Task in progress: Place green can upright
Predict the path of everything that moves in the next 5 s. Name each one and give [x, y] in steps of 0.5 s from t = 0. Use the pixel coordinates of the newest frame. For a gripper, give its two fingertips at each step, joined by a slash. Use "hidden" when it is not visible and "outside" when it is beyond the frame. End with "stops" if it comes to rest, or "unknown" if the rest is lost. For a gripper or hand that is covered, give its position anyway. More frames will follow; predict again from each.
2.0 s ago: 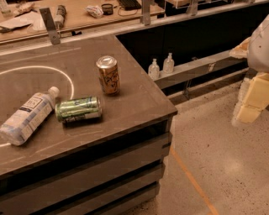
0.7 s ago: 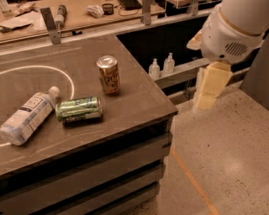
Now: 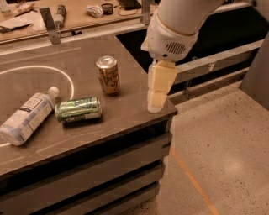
robot gripper: [154, 110]/[152, 84] [127, 109]/[124, 83] [102, 111]/[99, 84] [83, 116]/[79, 87] [73, 125]/[69, 94] [74, 130]/[69, 98] [72, 134]/[69, 102] [71, 135]/[67, 104] [71, 127]/[67, 112] [70, 126]/[67, 113] [70, 123]/[67, 110]

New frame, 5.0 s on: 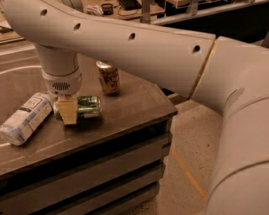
green can: [77, 108] [84, 97] [86, 89] [86, 81] [85, 73] [81, 73] [76, 73] [74, 76] [69, 81] [63, 89] [63, 100]
robot gripper: [70, 123]/[67, 110] [77, 112]/[75, 99] [78, 103]/[77, 91] [77, 95]/[76, 83] [76, 87]/[76, 76] [70, 85]/[70, 72] [64, 82]/[66, 66] [61, 85]/[63, 68] [52, 91]/[56, 73] [47, 98]/[51, 80] [47, 108]/[51, 88]

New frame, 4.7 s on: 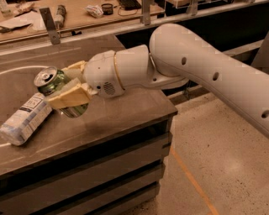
green can: [61, 92] [64, 103] [68, 104] [74, 101] [79, 98] [83, 100] [83, 102] [86, 104] [90, 104] stops
robot gripper: [46, 101]/[49, 82] [48, 111]/[53, 91] [54, 112]/[58, 92] [61, 108]/[64, 89] [68, 104]/[70, 85] [71, 105]/[75, 86] [72, 108]/[75, 88] [74, 110]/[78, 90] [77, 113]/[82, 89] [88, 125]/[93, 78] [97, 124]/[101, 72]

